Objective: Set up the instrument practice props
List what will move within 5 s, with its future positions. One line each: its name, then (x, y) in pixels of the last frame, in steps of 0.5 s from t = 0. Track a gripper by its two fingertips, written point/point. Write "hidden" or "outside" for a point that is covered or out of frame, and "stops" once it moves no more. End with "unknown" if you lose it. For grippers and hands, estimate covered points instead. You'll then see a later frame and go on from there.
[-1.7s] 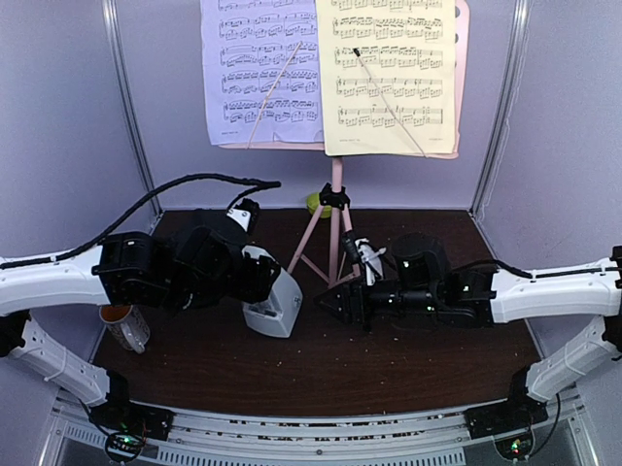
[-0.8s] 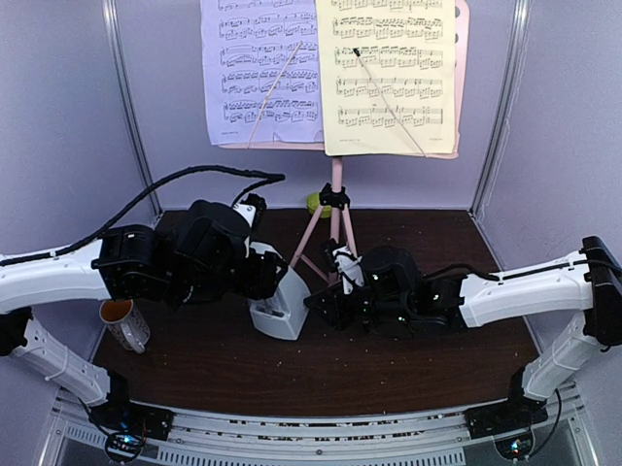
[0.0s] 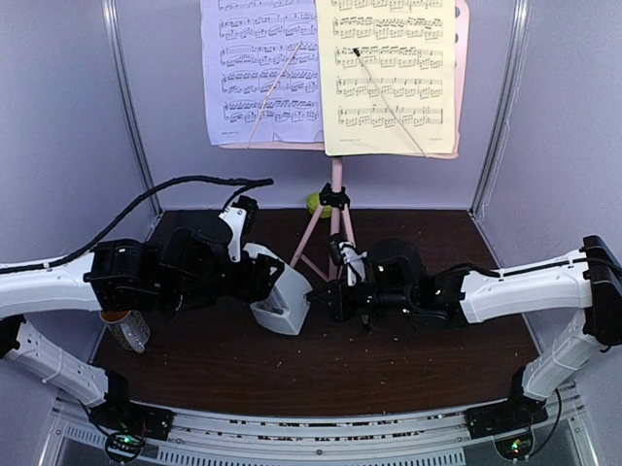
white metronome: (278, 292) (280, 295) (284, 298) (301, 316) (308, 325) (311, 332) stops
clear plastic metronome cover: (264, 285) (265, 289) (271, 293) (293, 308) (302, 317) (304, 324) (305, 326) (305, 326) (305, 326) (303, 328) (301, 330)
robot's left gripper: (255, 259)/(282, 266) (255, 263)/(281, 270) (257, 263)/(283, 270) (288, 281)/(314, 289) (304, 299)/(328, 310) (294, 286)/(332, 305) (287, 299)/(317, 317) (293, 297)/(318, 312) (301, 293)/(318, 303) (299, 298)/(312, 308) (295, 300)/(308, 311)
robot's right gripper: (310, 295)/(310, 295) (311, 300)/(311, 300) (311, 300)/(311, 300) (331, 313)/(348, 310) (342, 310)/(366, 305) (343, 301)/(372, 295) (322, 283)/(350, 281) (314, 294)/(340, 293) (315, 294)/(338, 293) (314, 295)/(336, 293) (313, 299)/(334, 295)

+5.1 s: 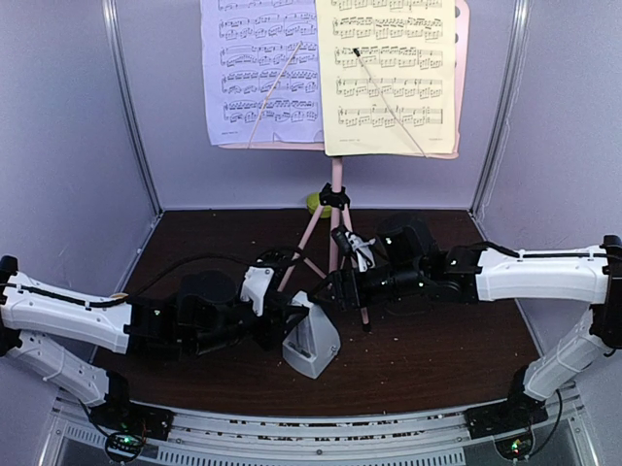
white metronome: (310, 337) (313, 335) (313, 336) (313, 336) (313, 336) (313, 336) (313, 336) (310, 334) (305, 331) stops
clear plastic metronome cover: (300, 330) (300, 329) (239, 327) (201, 320) (208, 305) (213, 297) (214, 296) hidden hidden hidden hidden
robot's left gripper: (293, 301)/(306, 311) (288, 302)/(300, 313) (214, 287)/(228, 291) (194, 286)/(208, 287) (204, 273)/(216, 273) (206, 264)/(221, 264) (198, 271)/(219, 272) (240, 314)/(253, 316) (262, 322)/(272, 325) (271, 331)/(280, 334) (274, 324)/(281, 327)
robot's right gripper: (312, 298)/(333, 295) (317, 293)/(338, 289) (317, 293)/(342, 288) (320, 294)/(346, 288) (326, 283)/(355, 280) (338, 292)/(369, 289) (348, 331)/(373, 326) (336, 342)/(351, 338) (326, 332)/(340, 330) (323, 314)/(340, 311) (331, 304)/(356, 299)

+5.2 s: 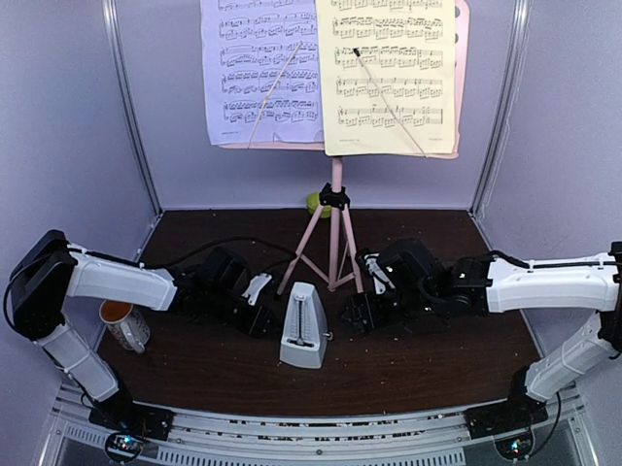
robot's left gripper: (277, 329)/(283, 332) (282, 327)/(290, 331) (278, 318)/(286, 323) (274, 314)/(283, 319) (272, 314)/(282, 319) (271, 313)/(282, 319) (259, 298)/(270, 304) (217, 276)/(230, 276) (191, 235)/(205, 233) (159, 224)/(188, 223) (135, 276)/(168, 271)
robot's right gripper: (337, 317)/(369, 309) (321, 323)/(356, 310) (302, 318)/(338, 302) (311, 309)/(335, 299) (316, 310)/(338, 301) (316, 313)/(345, 302) (355, 320)/(383, 312) (383, 298)/(417, 295) (436, 244)/(472, 255) (453, 224)/(487, 237) (446, 269)/(479, 276)

